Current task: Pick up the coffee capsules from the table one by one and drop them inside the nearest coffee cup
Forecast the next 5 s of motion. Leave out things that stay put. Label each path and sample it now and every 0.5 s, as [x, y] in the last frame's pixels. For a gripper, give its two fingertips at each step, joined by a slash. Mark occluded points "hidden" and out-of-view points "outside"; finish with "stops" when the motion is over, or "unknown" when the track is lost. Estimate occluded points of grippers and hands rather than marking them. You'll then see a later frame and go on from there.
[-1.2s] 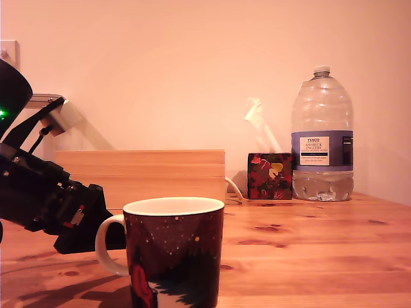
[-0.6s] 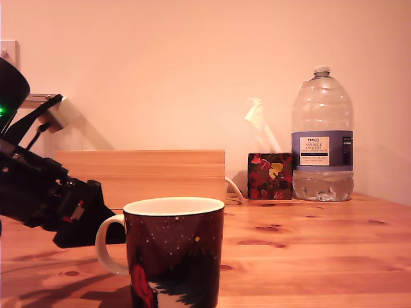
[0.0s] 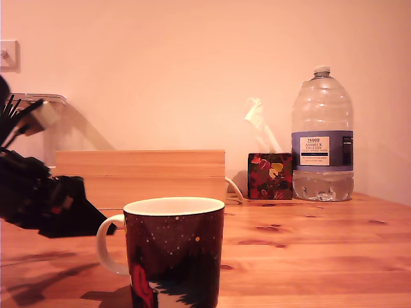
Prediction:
pale green coffee capsule: hidden hidden hidden hidden hidden hidden hidden hidden hidden [145, 172] [147, 138]
black robot gripper: [112, 233]/[116, 227] [112, 225]/[113, 220] [125, 225]/[118, 220] [147, 224]/[130, 219] [168, 221]/[141, 218] [172, 240]/[142, 235] [170, 239]/[145, 235] [166, 238]/[148, 235] [162, 221]/[147, 218] [155, 182]/[141, 180] [157, 150]/[143, 150]

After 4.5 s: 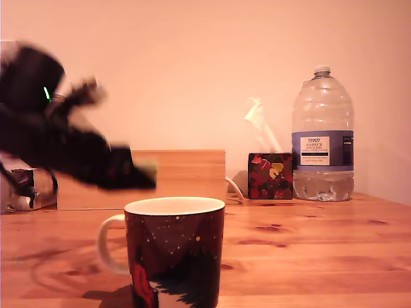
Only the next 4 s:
pale green coffee capsule: [145, 175] [147, 141] [150, 122] [158, 136] [169, 153] [180, 170] [174, 181] hidden hidden
black robot gripper: [155, 185]/[141, 183] [157, 153]/[143, 153] [159, 137]/[144, 137] [165, 156]/[145, 153] [173, 173]/[154, 167] [182, 191]/[164, 181] [173, 202]/[156, 189] [178, 200]/[160, 189] [194, 193]/[171, 186]

